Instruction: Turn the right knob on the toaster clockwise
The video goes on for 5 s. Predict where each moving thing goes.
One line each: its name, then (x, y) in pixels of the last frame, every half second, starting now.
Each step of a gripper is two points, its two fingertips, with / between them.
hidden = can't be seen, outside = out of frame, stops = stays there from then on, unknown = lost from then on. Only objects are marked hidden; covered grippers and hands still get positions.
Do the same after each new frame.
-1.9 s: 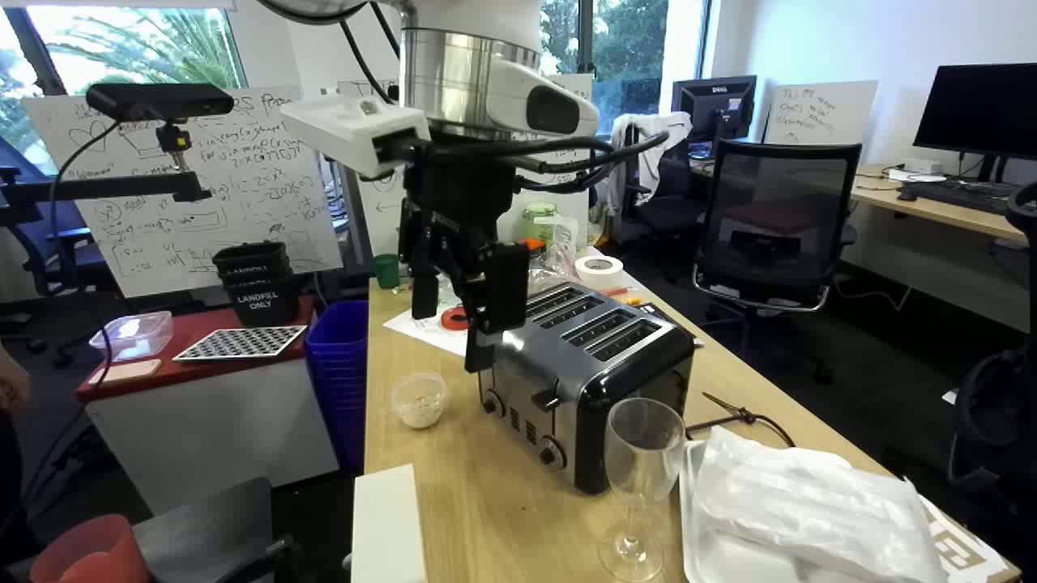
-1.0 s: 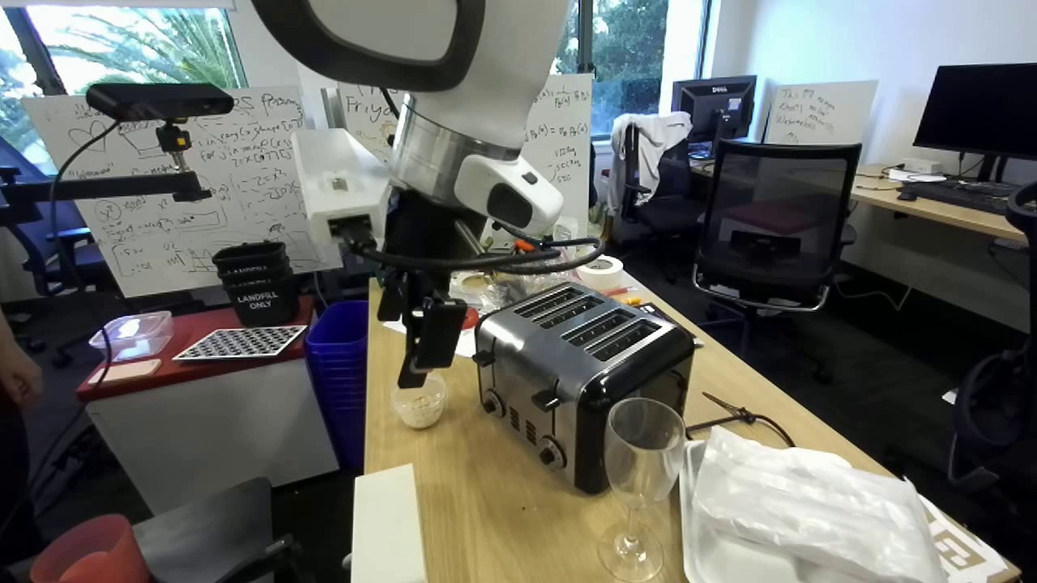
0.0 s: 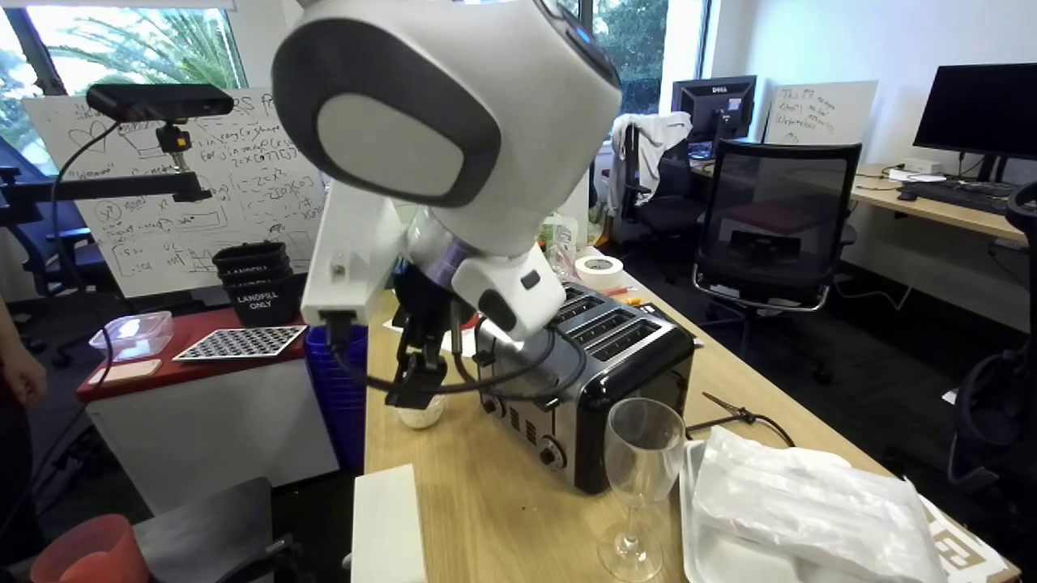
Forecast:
gripper: (400, 401)/(401, 331) (389, 428)/(413, 356) (389, 424)/(416, 354) (409, 439)/(454, 381) (412, 447)/(463, 396) (412, 444)/(464, 395) (437, 429)/(498, 400) (441, 430)/(505, 419) (440, 428)/(505, 420) (448, 424)/(511, 425) (463, 435)/(525, 446)

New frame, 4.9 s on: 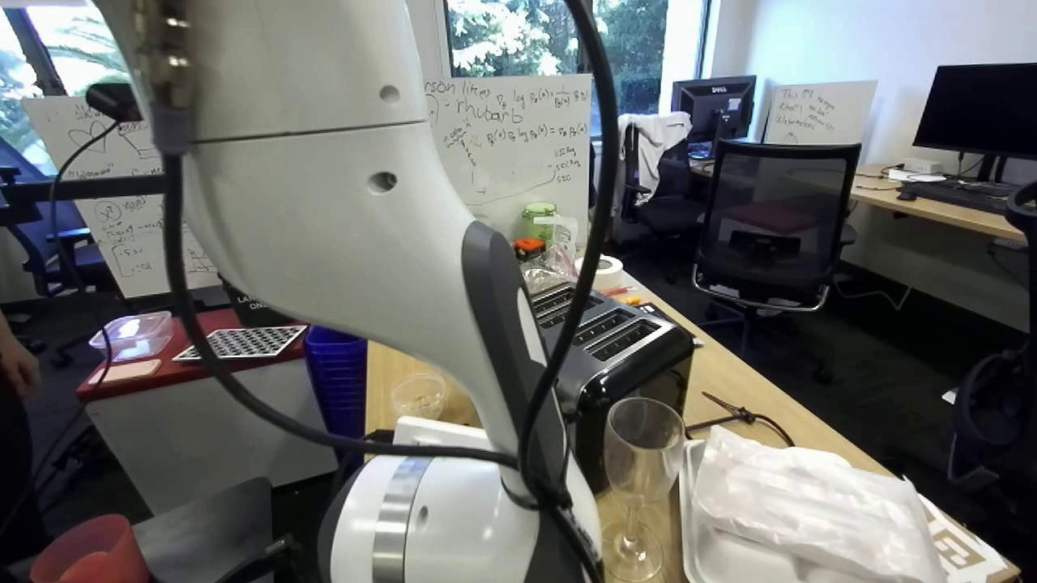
gripper: (463, 435)/(525, 446) (463, 436)/(525, 446) (487, 432)/(547, 450) (473, 430)/(528, 454) (491, 431)/(543, 462) (503, 443)/(552, 479) (510, 439)/(558, 477) (502, 430)/(550, 466) (502, 430)/(550, 466) (514, 436)/(562, 474) (514, 440)/(562, 480)

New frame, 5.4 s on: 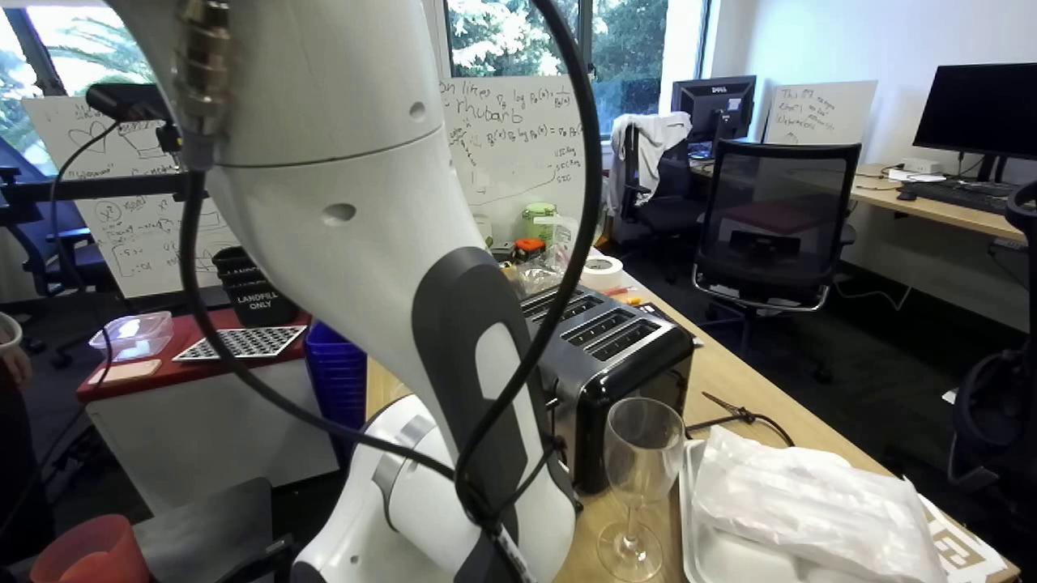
gripper: (520, 443)/(567, 484) (518, 443)/(560, 479) (529, 448)/(556, 472) (527, 451)/(555, 477) (532, 456)/(543, 465) stops

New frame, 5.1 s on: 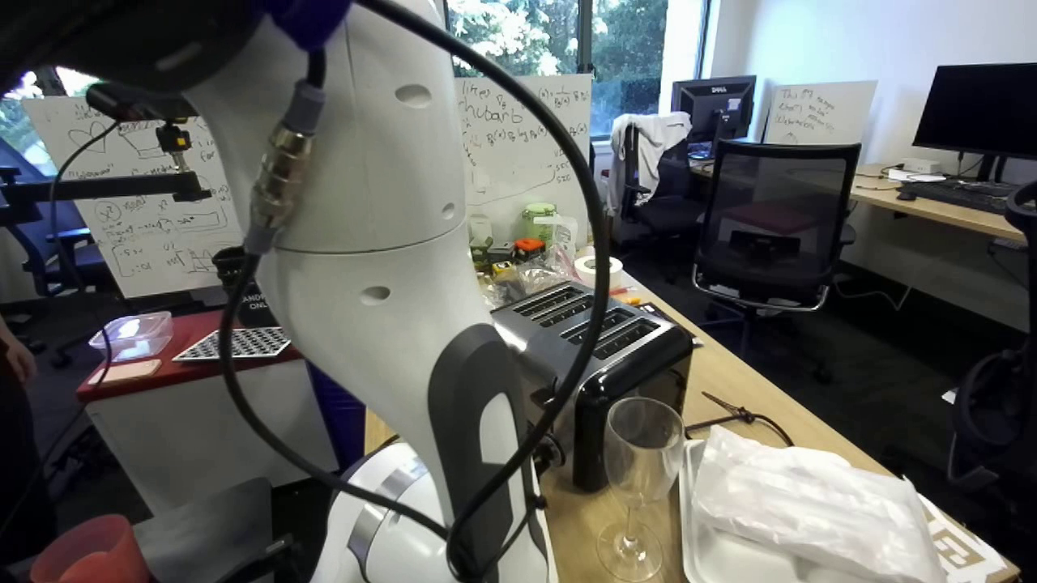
gripper: (533, 450)/(536, 464) (534, 450)/(536, 463) (535, 450)/(535, 462) (536, 447)/(535, 459) (539, 442)/(537, 454) (538, 443)/(536, 456) (538, 440)/(532, 467) (537, 436)/(531, 472) (514, 430)/(518, 485) (490, 414)/(513, 471) (472, 407)/(511, 461)

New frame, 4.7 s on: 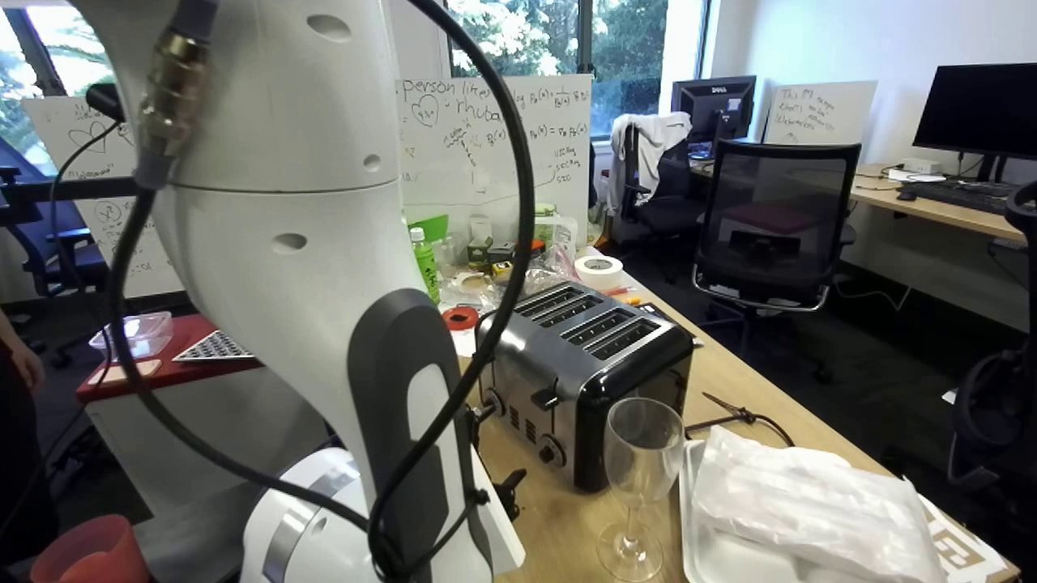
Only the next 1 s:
gripper: (484, 414)/(513, 471) (469, 404)/(512, 456) (481, 404)/(532, 449)

